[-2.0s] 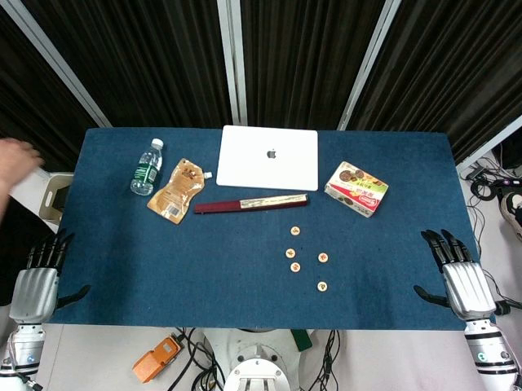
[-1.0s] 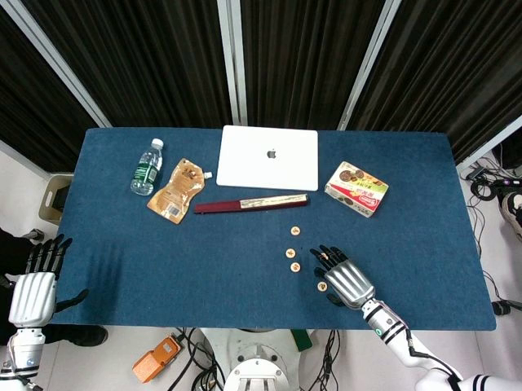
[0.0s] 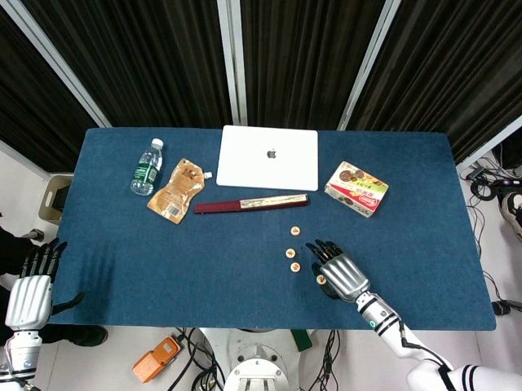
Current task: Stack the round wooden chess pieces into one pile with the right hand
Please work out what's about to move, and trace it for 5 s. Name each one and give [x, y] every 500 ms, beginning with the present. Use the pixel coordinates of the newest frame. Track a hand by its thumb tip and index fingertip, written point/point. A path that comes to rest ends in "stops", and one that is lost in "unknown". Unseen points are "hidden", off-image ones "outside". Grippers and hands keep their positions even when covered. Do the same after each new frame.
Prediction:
round wooden chess piece: [321, 279] [301, 258] [292, 253] [290, 253] [290, 253] [290, 253] [290, 253] hidden hidden [290, 253] hidden
right robot hand: [321, 286]/[314, 268] [302, 265]/[293, 247] [292, 260]/[283, 241] [291, 259]/[281, 240] [291, 259]/[281, 242] [296, 266]/[283, 247] [301, 274]/[284, 258] [296, 271]/[281, 261] [295, 270]/[279, 261] [300, 259]/[281, 244] [291, 256]/[277, 243]

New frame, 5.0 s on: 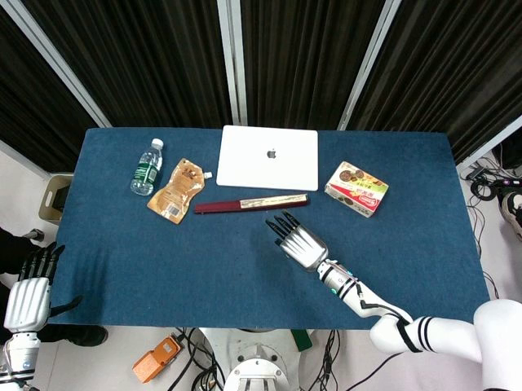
round wooden chess piece: hidden hidden hidden hidden [323, 257] [323, 257] [319, 255] [303, 249] [289, 250] stops
right robot hand: [291, 256]/[277, 243] [292, 257]/[277, 244] [292, 257]/[277, 244] [304, 257]/[289, 239] [325, 265]/[313, 243] [325, 263]/[316, 244] [321, 261]/[312, 244] [305, 255]/[296, 238] [292, 256]/[280, 237] stops

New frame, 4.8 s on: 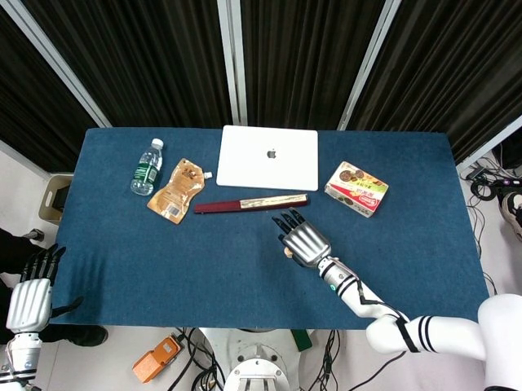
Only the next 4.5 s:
round wooden chess piece: hidden hidden [295, 231] [295, 231] [296, 231] [297, 237] [293, 246] [289, 249] stops
right robot hand: [292, 257]/[281, 239] [292, 257]/[280, 239] [308, 240]/[295, 219] [299, 236]/[287, 218] [298, 236]/[287, 217] [299, 244]/[287, 224] [296, 252]/[284, 234] [293, 256]/[279, 237] [292, 256]/[278, 237] [301, 247]/[288, 226]

